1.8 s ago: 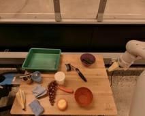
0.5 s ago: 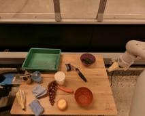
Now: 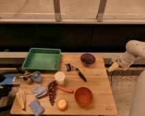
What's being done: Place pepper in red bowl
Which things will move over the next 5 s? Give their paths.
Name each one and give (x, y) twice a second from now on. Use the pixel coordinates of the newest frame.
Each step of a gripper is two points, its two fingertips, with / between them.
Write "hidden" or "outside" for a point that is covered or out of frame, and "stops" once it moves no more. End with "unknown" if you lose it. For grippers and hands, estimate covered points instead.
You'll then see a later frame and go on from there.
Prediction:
robot's right gripper: (111, 70)/(125, 69) (111, 70)/(125, 69) (102, 68)/(114, 65) (87, 72)/(96, 65) (82, 77)/(90, 67) (81, 78)/(89, 69) (69, 81)/(75, 70) (66, 85)/(71, 74) (66, 87)/(72, 77) (66, 88)/(72, 76) (65, 88)/(72, 76)

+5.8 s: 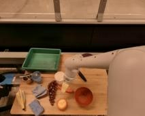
red pepper: (66, 90) (66, 90) (66, 90) (66, 90) (65, 90) (65, 91) (65, 90) (68, 85) (72, 78) (75, 80) (78, 85)
yellow-orange apple: (62, 104) (62, 106) stops
robot's right gripper: (64, 91)/(70, 80) (63, 95)/(70, 84) (62, 97)/(70, 85) (60, 97)/(68, 86) (62, 94)/(67, 88) (65, 91)/(65, 91) (65, 92)/(66, 91) (68, 84)/(68, 83) (72, 76)/(72, 75) (78, 79)/(78, 79) (80, 84)/(81, 84)

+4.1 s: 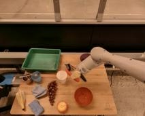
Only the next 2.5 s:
red pepper: (73, 76) (76, 81) (79, 86) (81, 90) (82, 93) (82, 95)
robot's right gripper: (73, 75)/(73, 75) (79, 80)/(79, 80) (81, 85)/(81, 85) (82, 90)/(82, 90) (81, 96)/(84, 91) (81, 98)/(86, 90)

